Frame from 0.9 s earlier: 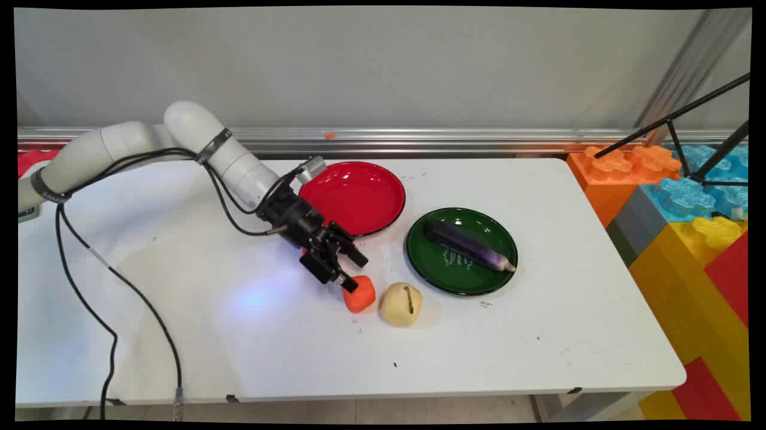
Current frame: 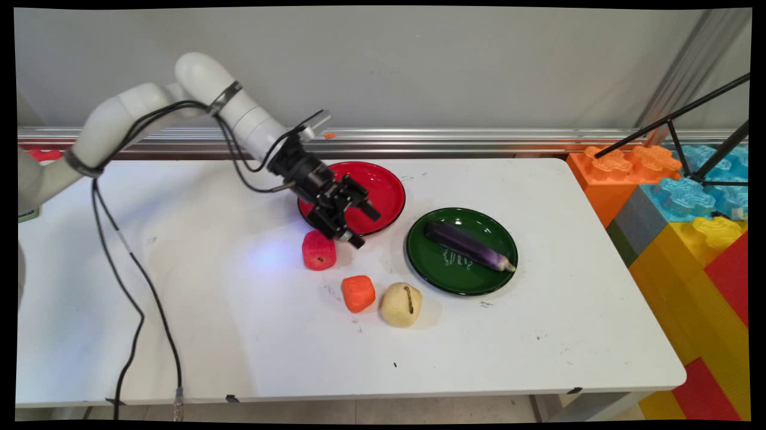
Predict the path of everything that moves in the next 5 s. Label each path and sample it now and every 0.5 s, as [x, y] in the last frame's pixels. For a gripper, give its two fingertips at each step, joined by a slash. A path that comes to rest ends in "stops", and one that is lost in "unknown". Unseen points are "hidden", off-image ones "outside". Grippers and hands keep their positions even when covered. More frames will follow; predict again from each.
purple eggplant: [468, 245] [468, 245] [468, 245] [468, 245] [468, 245] [468, 245] [469, 243] [469, 233] [468, 217] [441, 216] [385, 229]
black two-finger gripper: [360, 245]/[378, 219] [382, 239]/[404, 214] [404, 234]/[430, 210] [424, 238]/[451, 213] [435, 242]/[461, 218] [441, 245]/[466, 220] [448, 245]/[465, 225] [448, 234]/[461, 218] [443, 218]/[455, 204] [415, 215]/[426, 201] [359, 229]/[373, 213]

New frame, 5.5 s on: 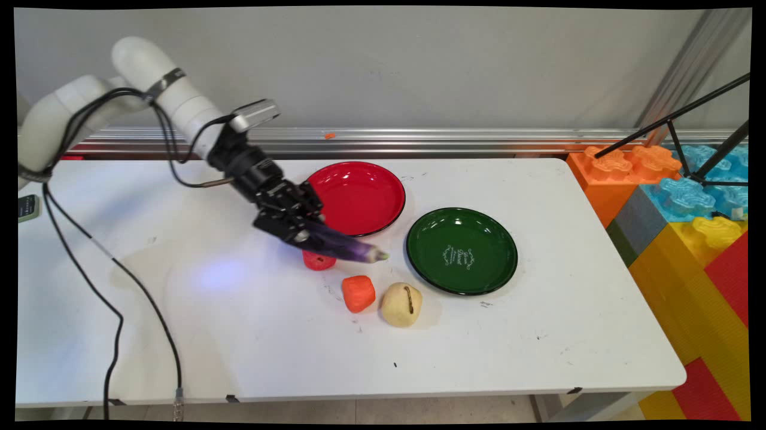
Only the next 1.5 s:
purple eggplant: [333, 242] [286, 270] [282, 287] [287, 297]
black two-finger gripper: [308, 241]/[323, 223] [261, 268]/[280, 250] [257, 284]/[277, 266] [262, 294]/[283, 277]

